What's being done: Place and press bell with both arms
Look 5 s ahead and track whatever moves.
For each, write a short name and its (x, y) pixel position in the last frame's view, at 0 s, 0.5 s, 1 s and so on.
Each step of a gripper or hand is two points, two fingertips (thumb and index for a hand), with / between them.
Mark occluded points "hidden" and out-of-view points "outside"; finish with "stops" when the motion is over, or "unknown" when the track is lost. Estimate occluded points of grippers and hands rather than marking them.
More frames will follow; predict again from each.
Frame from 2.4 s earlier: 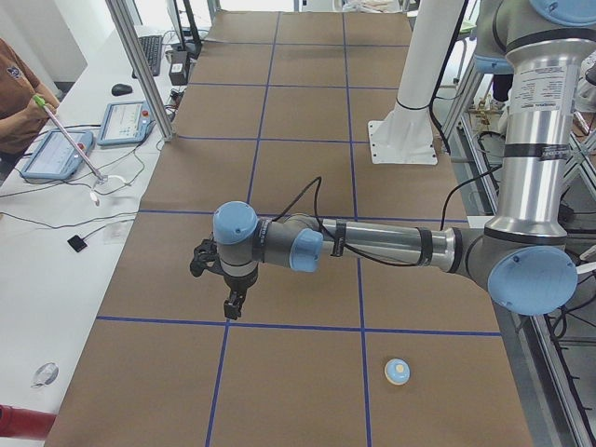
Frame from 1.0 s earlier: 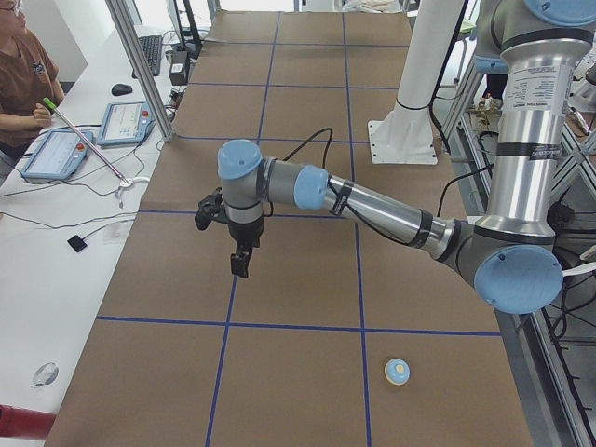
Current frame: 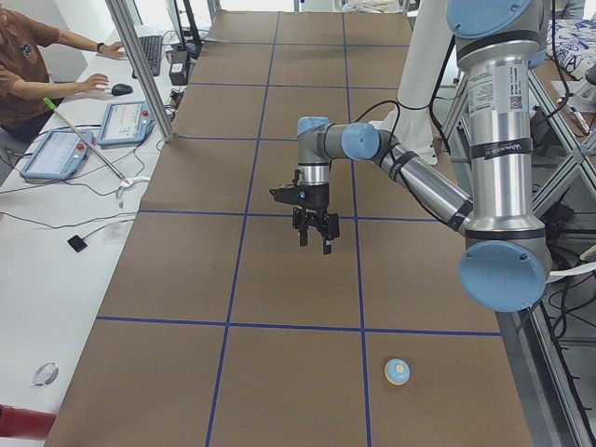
hand on the left: (101, 88)/(109, 81) (122, 94)/(129, 88) stops
hand on the right: (122, 54)/(130, 46) (147, 45)/(157, 42) stops
robot's left gripper: (325, 253)/(304, 246) (378, 297)/(345, 298) (404, 322)/(369, 330) (404, 332)/(372, 341) (406, 345)/(375, 354) (406, 355)/(375, 364) (406, 363)/(376, 371) (412, 363)/(382, 372) (418, 360)/(388, 370) (420, 364)/(391, 374) (422, 369)/(392, 379)

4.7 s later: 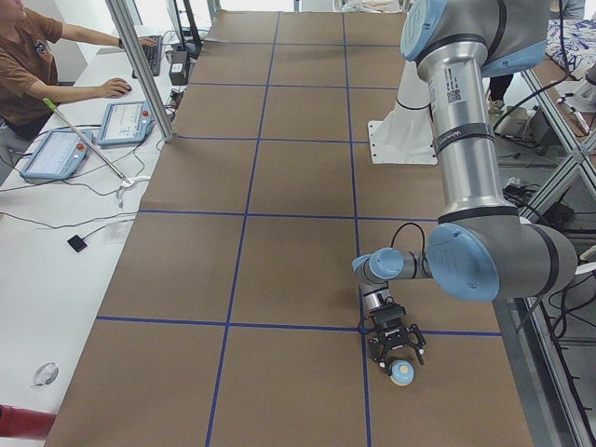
small blue bell: (401, 372) (401, 372) (401, 372) (402, 372) (408, 368) (414, 364) (404, 346) (348, 283) (297, 221) (253, 162) (247, 146)
robot's left gripper: (421, 366)/(391, 376) (422, 371)/(392, 381) (422, 371)/(392, 381) (421, 371)/(393, 381) (420, 377)/(399, 383) (427, 378)/(405, 384) (431, 349)/(408, 356) (378, 296)/(357, 300) (290, 222)/(276, 220) (248, 166)/(242, 159) (233, 153)/(232, 142)

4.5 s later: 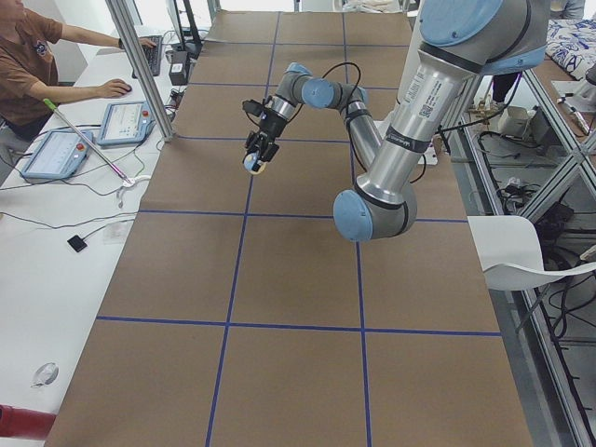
small blue bell: (253, 163) (248, 147) (242, 132) (250, 130) (258, 129) (266, 128) (269, 128) (272, 128) stops
robot's left gripper: (251, 168)/(243, 162) (234, 154)/(232, 144) (236, 139)/(239, 129) (248, 130)/(253, 120) (254, 132)/(258, 123) (261, 132)/(265, 123) (264, 130)/(269, 122) (266, 132)/(271, 123) (268, 132)/(274, 120) (254, 122)/(262, 110) (226, 127)/(236, 114)
robot's right gripper: (299, 2)/outside (299, 2)/outside (299, 3)/outside (299, 4)/outside (299, 4)/outside (299, 4)/outside (299, 4)/outside (299, 4)/outside (299, 4)/outside (296, 4)/outside (286, 6)/(285, 0)

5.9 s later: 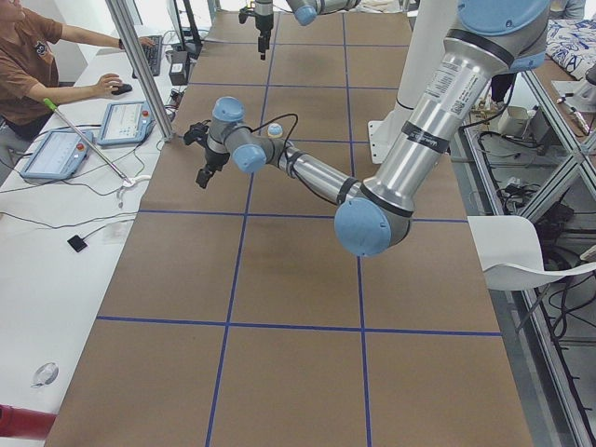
hand on the left: (116, 90)/(123, 84) (111, 89)/(118, 82) (107, 85)/(114, 79) (105, 78)/(112, 76) (102, 70)/(109, 73) (102, 66)/(110, 72) (106, 70)/(113, 74) stops
hand on the right: (145, 45)/(155, 44) (136, 50)/(144, 48) (126, 55)/(135, 53) (118, 63)/(126, 64) (110, 71)/(118, 74) (105, 75)/(112, 80) stops
robot's left gripper: (204, 186)/(218, 170) (204, 213)/(221, 196) (204, 224)/(222, 208) (204, 225)/(222, 208) (204, 225)/(222, 208) (205, 225)/(223, 208) (205, 226)/(223, 209) (205, 226)/(223, 209) (205, 227)/(223, 210) (202, 245)/(222, 226) (196, 281)/(218, 257)
robot's right gripper: (264, 59)/(267, 49) (262, 89)/(267, 79) (260, 109)/(265, 100) (267, 114)/(267, 114) (271, 121)/(271, 121) (272, 124)/(272, 124) (273, 124)/(273, 124) (269, 121)/(269, 121) (263, 105)/(266, 101) (268, 73)/(271, 64) (277, 36)/(277, 27)

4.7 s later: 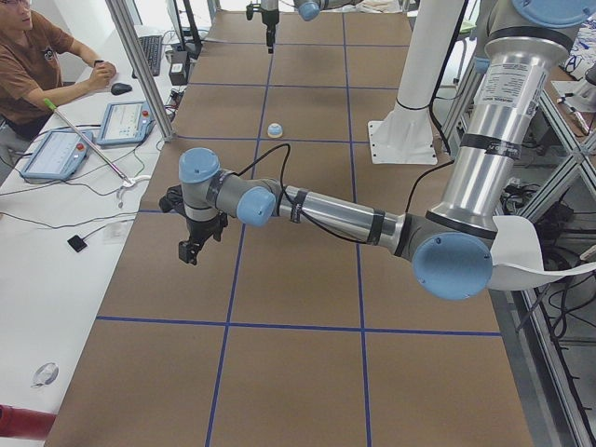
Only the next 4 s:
hand on the left: (105, 71)/(113, 75) (105, 71)/(112, 75) (105, 71)/(112, 75) (105, 71)/(112, 75) (96, 71)/(102, 75) (61, 72)/(67, 73) (47, 79)/(53, 82) (51, 91)/(58, 98) (54, 101)/(61, 111)
robot's left gripper: (195, 261)/(217, 240) (207, 300)/(227, 272) (242, 323)/(256, 291) (259, 329)/(271, 295) stops
robot's right gripper: (271, 54)/(273, 45) (284, 23)/(283, 14) (297, 15)/(296, 7) (303, 13)/(302, 6) stops

